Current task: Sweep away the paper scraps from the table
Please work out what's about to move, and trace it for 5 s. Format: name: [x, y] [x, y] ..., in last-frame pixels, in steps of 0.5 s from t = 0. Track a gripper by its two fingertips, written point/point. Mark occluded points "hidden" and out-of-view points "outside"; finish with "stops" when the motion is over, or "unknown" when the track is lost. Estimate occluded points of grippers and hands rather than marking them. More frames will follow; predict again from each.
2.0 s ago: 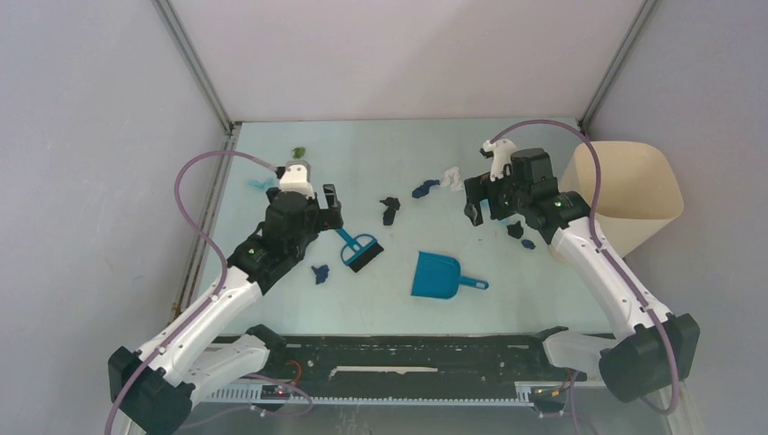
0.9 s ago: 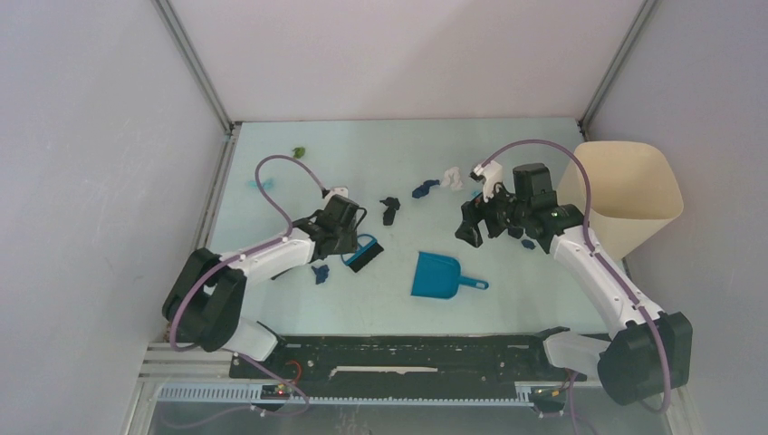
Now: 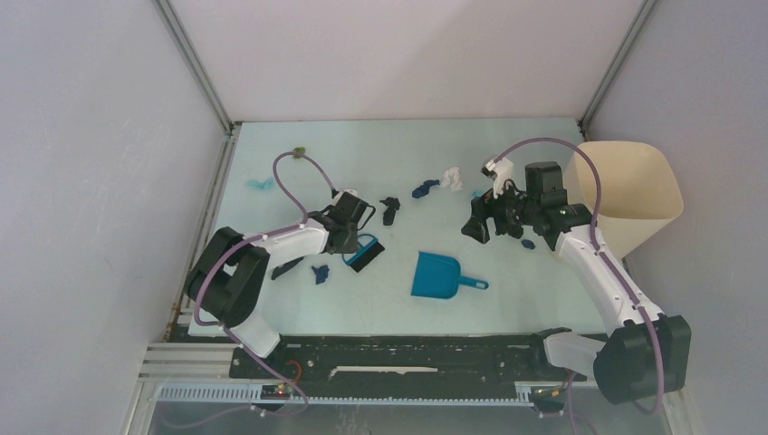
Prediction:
blue hand brush: [360, 250] [362, 248] [362, 248] [362, 248] [369, 249] [384, 245] [402, 241] [412, 242] [421, 241] [427, 263] [429, 274]
robot's left gripper: [345, 247]/[348, 247] [354, 247]/[354, 247] [340, 246]/[357, 249] [342, 250]/[349, 251] [348, 253]/[348, 253] [365, 241]/[365, 241] [391, 243]/[391, 243] [398, 246]/[398, 246] [392, 243]/[406, 247] [373, 231]/[392, 242] [396, 251]/[404, 258]
robot's right gripper: [462, 230]/[482, 213] [464, 229]/[484, 213] [464, 230]/[483, 214] [464, 230]/[482, 215] [463, 231]/[481, 216] [446, 241]/[460, 228] [421, 249]/[430, 241] [421, 247]/[425, 244] [430, 240]/[430, 240] [434, 259]/[434, 259] [435, 270]/[435, 270]

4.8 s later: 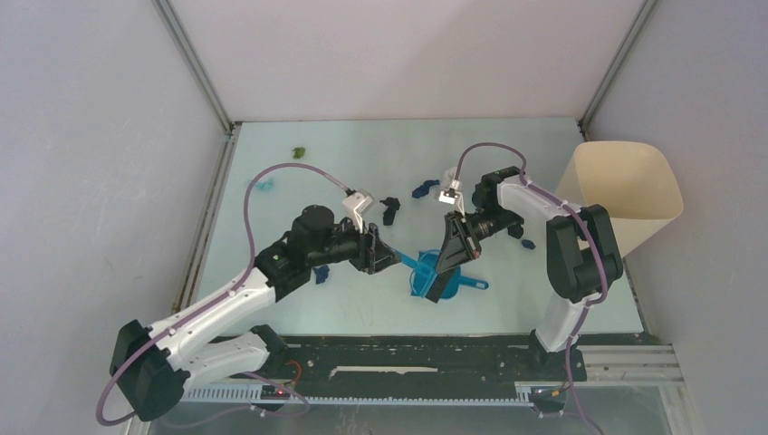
blue hand brush: [428, 274] [430, 275] [428, 274] [389, 259] [360, 242] [358, 242] [358, 242] [359, 241] [369, 238] [449, 209] [515, 219]
blue dustpan: [443, 276] [443, 276] [443, 276] [443, 276] [443, 276] [443, 276] [443, 276] [444, 274] [450, 259] [498, 175] [517, 160]
robot's left gripper: [390, 249]/[400, 257] [405, 254]/[408, 258] [407, 261]/[407, 261] [381, 257]/[381, 257] [349, 237]/[349, 237] [349, 236]/[349, 236] [349, 236]/[349, 236] [350, 237]/[350, 237] [357, 232]/[357, 232] [430, 205]/[430, 205] [504, 207]/[504, 207]
robot's right gripper: [435, 269]/[435, 269] [436, 270]/[436, 270] [440, 267]/[436, 263] [451, 237]/[458, 226] [467, 278]/[478, 259] [468, 285]/[473, 263] [468, 291]/[470, 272] [473, 287]/[474, 278] [482, 272]/[484, 266] [512, 212]/[517, 209] [522, 199]/[529, 197]

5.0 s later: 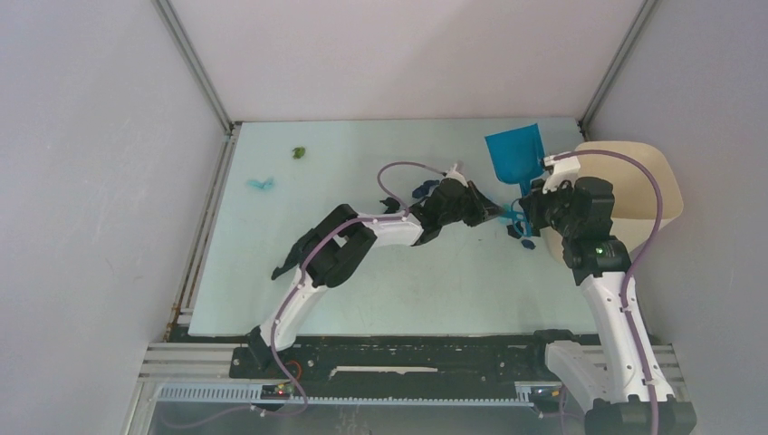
blue hand brush: [516, 219] [503, 240] [481, 221] [490, 200] [475, 218] [427, 238] [475, 226] [485, 246] [438, 242] [411, 221] [396, 205]
blue dustpan: [517, 160] [521, 162] [521, 163] [525, 162] [526, 162] [523, 163] [527, 163] [531, 164] [520, 169] [499, 193] [478, 254]
black paper scrap: [515, 230] [514, 237] [465, 250] [445, 256] [445, 256] [430, 267] [427, 268] [427, 268] [425, 268] stops
small dark blue paper scrap: [528, 244] [524, 249] [509, 251] [503, 252] [503, 252] [503, 252] [503, 252] [483, 253] [439, 251] [420, 245] [420, 245]
light blue paper scrap: hidden [481, 198] [481, 198] [480, 199] [467, 206] [415, 231] [412, 233] hidden hidden [412, 231] [412, 231]
light blue paper scrap: [504, 211] [504, 211] [504, 211] [503, 212] [494, 218] [484, 240] [482, 233] [478, 232] [472, 230] stops
robot's left gripper: [504, 211]/[504, 211] [479, 235]/[479, 235] [427, 234]/[427, 234] [489, 184]/[489, 184] [464, 211]/[464, 211] [402, 232]/[402, 232] [480, 211]/[480, 211] [474, 243]/[474, 243] [412, 236]/[412, 236] [373, 176]/[373, 176] [365, 196]/[365, 196]
robot's right gripper: [523, 199]/[529, 198] [525, 201]/[531, 200] [522, 203]/[528, 202] [530, 201]/[536, 200] [529, 201]/[536, 200] [527, 202]/[533, 201] [534, 203]/[540, 201] [534, 202]/[541, 201] [529, 204]/[535, 202] [492, 239]/[496, 234] [498, 290]/[500, 285]

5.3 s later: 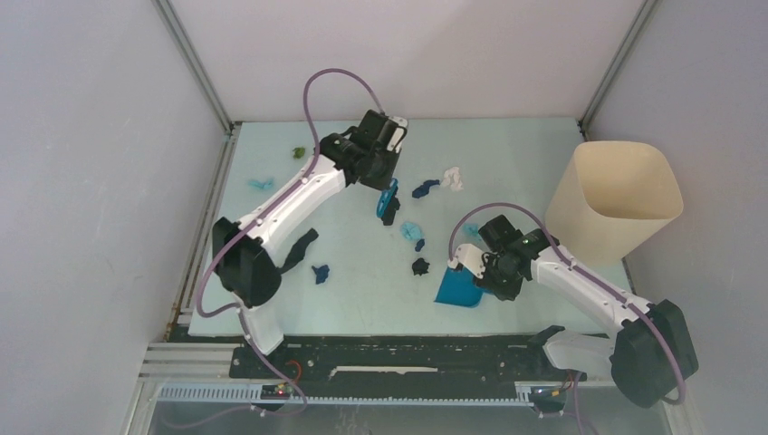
blue hand brush: [388, 197] [403, 212] [417, 235] [420, 231] [404, 221] [419, 261] [455, 250] [466, 212] [462, 204] [466, 219] [476, 226]
blue dustpan: [466, 287] [461, 287] [459, 284] [460, 282] [464, 283] [466, 284] [469, 283] [485, 279] [496, 275] [496, 268] [494, 259]
black paper scrap: [420, 267] [420, 267] [421, 268] [426, 274] [435, 282] [442, 285] [460, 284] [457, 266] [448, 254] stops
small dark blue paper scrap: [420, 245] [422, 248] [429, 259] [441, 276] [455, 290] [464, 293] [473, 293] [488, 289] [497, 285] [496, 277] [494, 267]
light blue paper scrap: [412, 231] [415, 233] [428, 246] [446, 263] [463, 276] [465, 277] [470, 275] [486, 268] [495, 264] [494, 256] [492, 247]
light blue paper scrap: [472, 230] [472, 230] [472, 230] [472, 230] [472, 230] [472, 230] [472, 230] [472, 230] [472, 230] [476, 234] [483, 240]
robot's left gripper: [386, 185]/[386, 185] [404, 201]/[404, 201] [423, 227]/[423, 227] [439, 232]/[439, 232] [399, 201]/[399, 201] [420, 250]/[420, 250] [455, 243]/[455, 243] [469, 184]/[469, 184] [451, 196]/[451, 196] [472, 205]/[472, 205] [475, 213]/[475, 213]
robot's right gripper: [501, 297]/[502, 292] [495, 298]/[497, 293] [492, 296]/[494, 291] [492, 296]/[495, 291] [501, 298]/[503, 293] [503, 300]/[505, 294] [505, 297]/[507, 292] [525, 293]/[528, 289] [530, 297]/[533, 292] [528, 284]/[532, 280] [523, 278]/[527, 274]

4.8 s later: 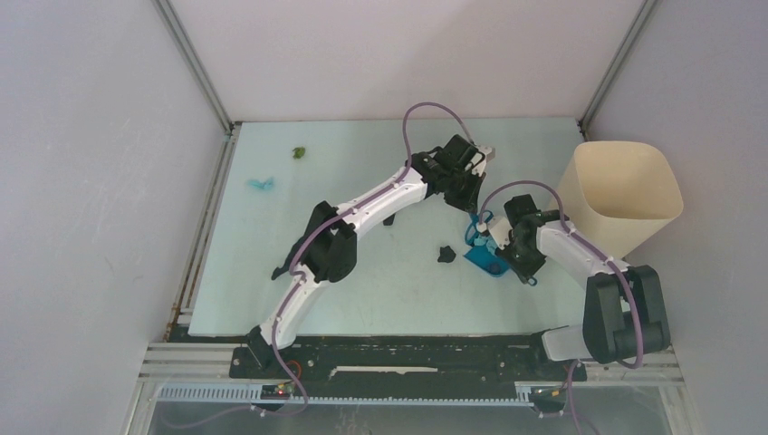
blue hand brush: [476, 226] [461, 220] [433, 210] [423, 221] [433, 229] [452, 238] [458, 233] [461, 209] [396, 211] [373, 263] [373, 269]
blue dustpan: [494, 260] [491, 258] [485, 258] [483, 271] [479, 271] [475, 265] [470, 261] [464, 250] [468, 246] [473, 221] [501, 188]
black paper scrap: [446, 254] [446, 254] [446, 254] [446, 254] [449, 256] [454, 259] [458, 263] [454, 255] [457, 250] [463, 225] [490, 194]
small dark blue paper scrap: [494, 268] [491, 268] [485, 269] [484, 282] [481, 281] [476, 276] [471, 272] [467, 262] [470, 259] [475, 234] [503, 205]
light blue paper scrap: [492, 248] [490, 248] [487, 250] [482, 263] [480, 264] [478, 261] [475, 259] [472, 249] [475, 245] [481, 221] [512, 193]
light blue paper scrap: [481, 240] [470, 235] [445, 226] [434, 226] [444, 234] [463, 245] [467, 247] [462, 234] [465, 232] [473, 207] [507, 178]
robot's left gripper: [476, 213]/[476, 213] [472, 205]/[472, 205] [433, 197]/[433, 197] [420, 213]/[420, 213] [444, 216]/[444, 216] [457, 226]/[457, 226] [458, 221]/[458, 221] [456, 202]/[456, 202] [384, 213]/[384, 213] [367, 257]/[367, 257] [368, 261]/[368, 261]
robot's right gripper: [524, 279]/[528, 276] [519, 271]/[523, 267] [516, 277]/[519, 273] [517, 290]/[520, 285] [512, 287]/[515, 283] [507, 283]/[510, 278] [501, 282]/[504, 278] [496, 272]/[499, 268] [500, 272]/[503, 267] [507, 248]/[511, 243] [532, 226]/[537, 222]

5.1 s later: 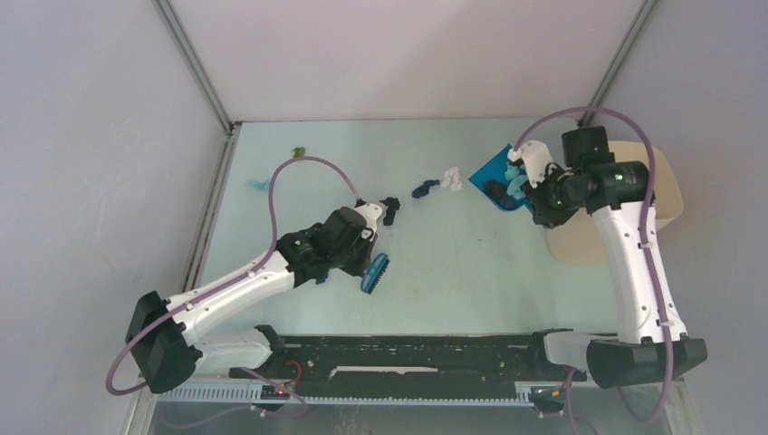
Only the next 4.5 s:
blue dustpan: [505, 183] [558, 156] [636, 160] [670, 176] [679, 178] [689, 172] [626, 183] [487, 225] [468, 255] [465, 258]
black paper scrap: [494, 190] [545, 159] [624, 159] [647, 177] [634, 180] hidden hidden hidden hidden hidden
small dark blue paper scrap: [508, 201] [555, 174] [634, 176] [667, 187] hidden hidden hidden hidden hidden hidden
light blue paper scrap: [516, 189] [567, 163] [647, 167] [679, 180] hidden hidden hidden hidden hidden hidden
light blue paper scrap: [512, 174] [567, 146] [649, 151] [658, 167] [624, 168] hidden hidden hidden hidden hidden
robot's right gripper: [538, 219]/[542, 215] [586, 198]/[592, 195] [680, 208]/[688, 205] [706, 207]/[714, 203] [714, 199]/[718, 192] [724, 191]/[728, 184] [678, 147]/[684, 141] [519, 255]/[521, 250] [491, 269]/[494, 262] [494, 284]/[502, 266]

